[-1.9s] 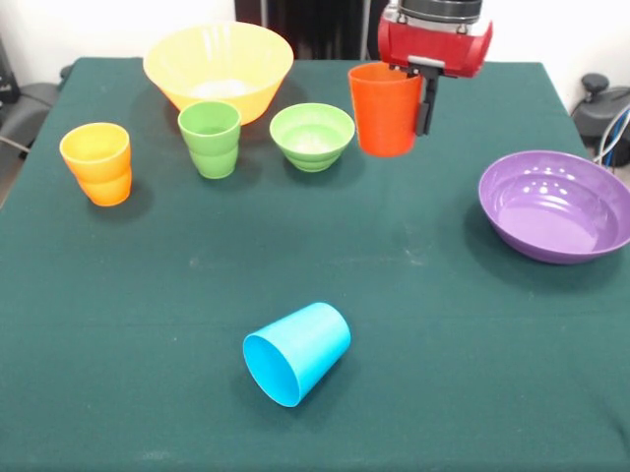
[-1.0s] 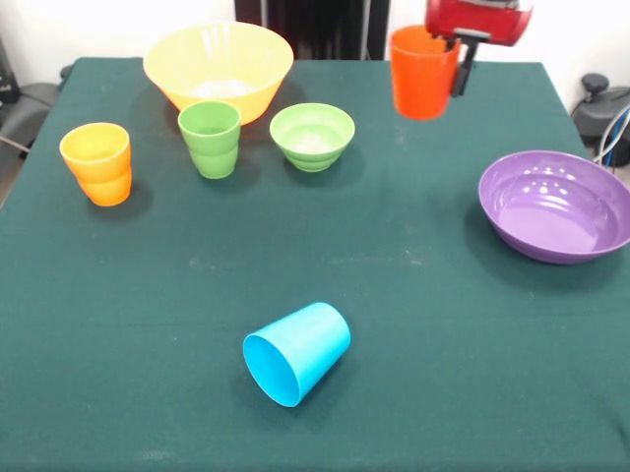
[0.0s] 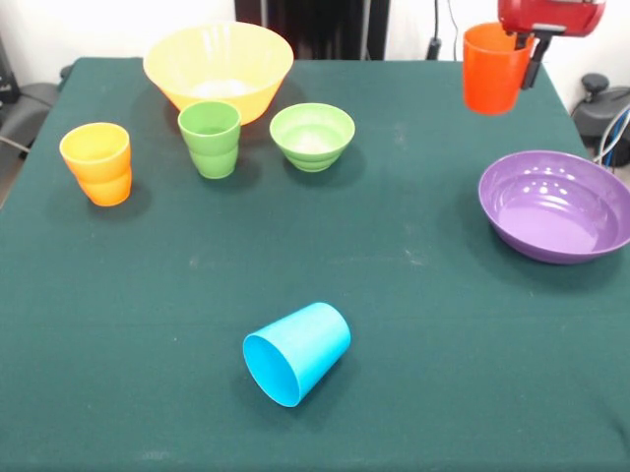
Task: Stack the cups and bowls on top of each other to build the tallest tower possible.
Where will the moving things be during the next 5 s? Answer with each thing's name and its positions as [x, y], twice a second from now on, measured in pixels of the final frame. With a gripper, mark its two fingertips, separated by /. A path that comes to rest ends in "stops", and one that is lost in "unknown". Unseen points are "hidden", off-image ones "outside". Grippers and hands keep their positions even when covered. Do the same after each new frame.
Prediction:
red-orange cup: [495, 68] [526, 74] [538, 96] [553, 121] [568, 143] [568, 156] [548, 168] [534, 183] [539, 191] [543, 201] [544, 205]
purple shallow bowl: [557, 206] [557, 206] [557, 206] [557, 206] [557, 206] [557, 206] [557, 206] [558, 207] [561, 211] [566, 216] [567, 216]
gripper: [523, 87]/[523, 87] [558, 95]/[558, 95] [572, 117]/[572, 117] [582, 134]/[582, 134] [604, 163]/[604, 163] [604, 172]/[604, 172] [578, 186]/[578, 186] [560, 204]/[560, 204] [568, 209]/[568, 209] [576, 217]/[566, 217] [590, 221]/[555, 219]

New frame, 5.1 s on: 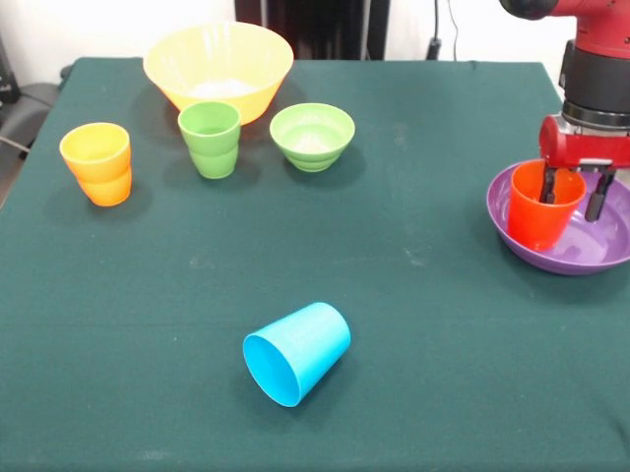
gripper: [591, 220]/[555, 219] [598, 221]/[562, 220] outside/[592, 199] outside/[613, 189] outside/[618, 188] outside/[620, 187] outside/[624, 186] outside outside outside outside/[624, 202]

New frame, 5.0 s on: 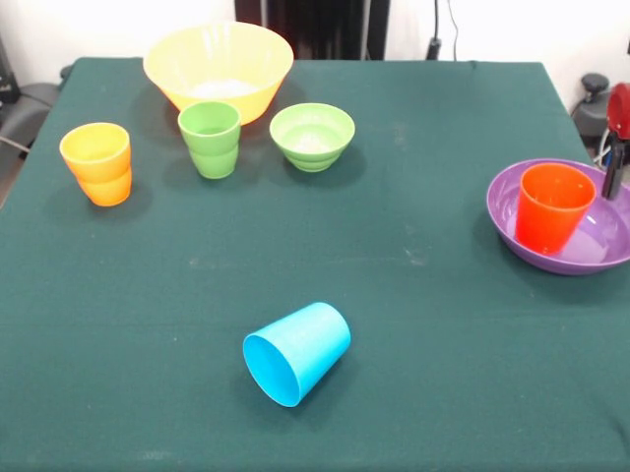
red-orange cup: [553, 207] [553, 207] [553, 207] [554, 207] [549, 205] [543, 203] stops
gripper: outside/[624, 199] outside outside outside/[619, 198] outside/[599, 215] [624, 223]/[588, 219] [618, 225]/[582, 221] [617, 222]/[582, 219] outside/[603, 209] outside outside

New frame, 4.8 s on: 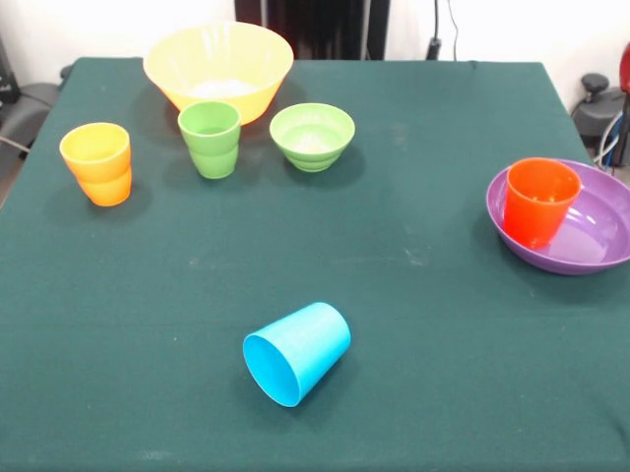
gripper: outside outside/[628, 135] outside/[609, 122] outside/[586, 122] [593, 126]/[544, 123] [517, 126]/[470, 120] [498, 128]/[452, 121] [534, 130]/[490, 125] [557, 142]/[515, 139] [538, 152]/[495, 147] [482, 143]/[438, 139]

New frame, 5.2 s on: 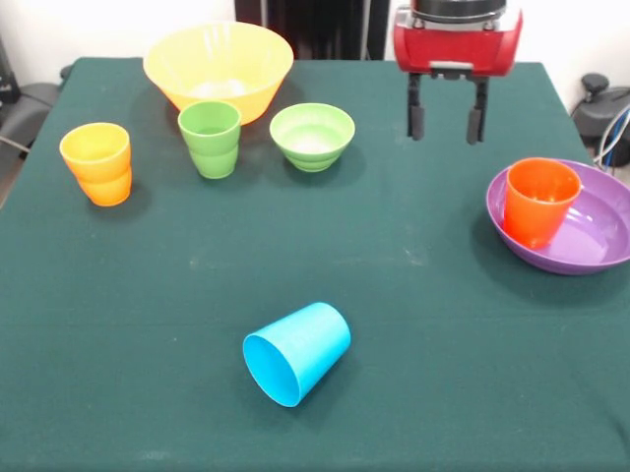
red-orange cup: [539, 202] [539, 202] [539, 202] [539, 202] [533, 206] [537, 206] [544, 205] [551, 205] [568, 206] [590, 205] [599, 208]
purple shallow bowl: [567, 216] [567, 216] [567, 216] [567, 216] [567, 216] [567, 216] [569, 216] [577, 215] [595, 211] [616, 207] [625, 209]
gripper: [472, 141]/[428, 138] [481, 142]/[437, 139] [537, 166]/[495, 165] [531, 208]/[492, 208] [506, 219]/[468, 218] [512, 219]/[474, 218] [528, 216]/[490, 216] [546, 218]/[507, 219] [572, 231]/[532, 233] [588, 238]/[549, 240] [599, 248]/[560, 252]

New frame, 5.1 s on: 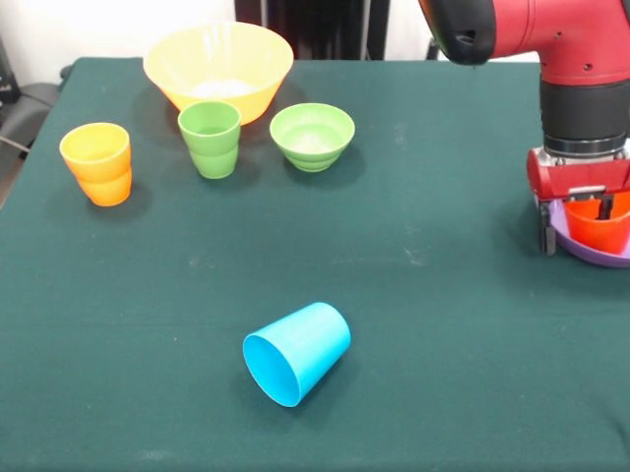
red-orange cup: [600, 208] [596, 216] [588, 220] [603, 228] [613, 237] [607, 240] [543, 246] [443, 258] [402, 276] [394, 297] [391, 313]
purple shallow bowl: [627, 209] [624, 216] [618, 223] [628, 239] [628, 251] [628, 262] [574, 279] [474, 294] [436, 309] [434, 324] [439, 335]
gripper: [599, 249]/[559, 252] [593, 256]/[554, 259] [580, 255]/[545, 257] [576, 251]/[572, 251] [583, 259]/[581, 259] [580, 259]/[579, 259] [506, 257]/[505, 257] [396, 271]/[395, 271] [354, 294]/[354, 294] [360, 313]/[359, 313] [356, 341]/[356, 341]

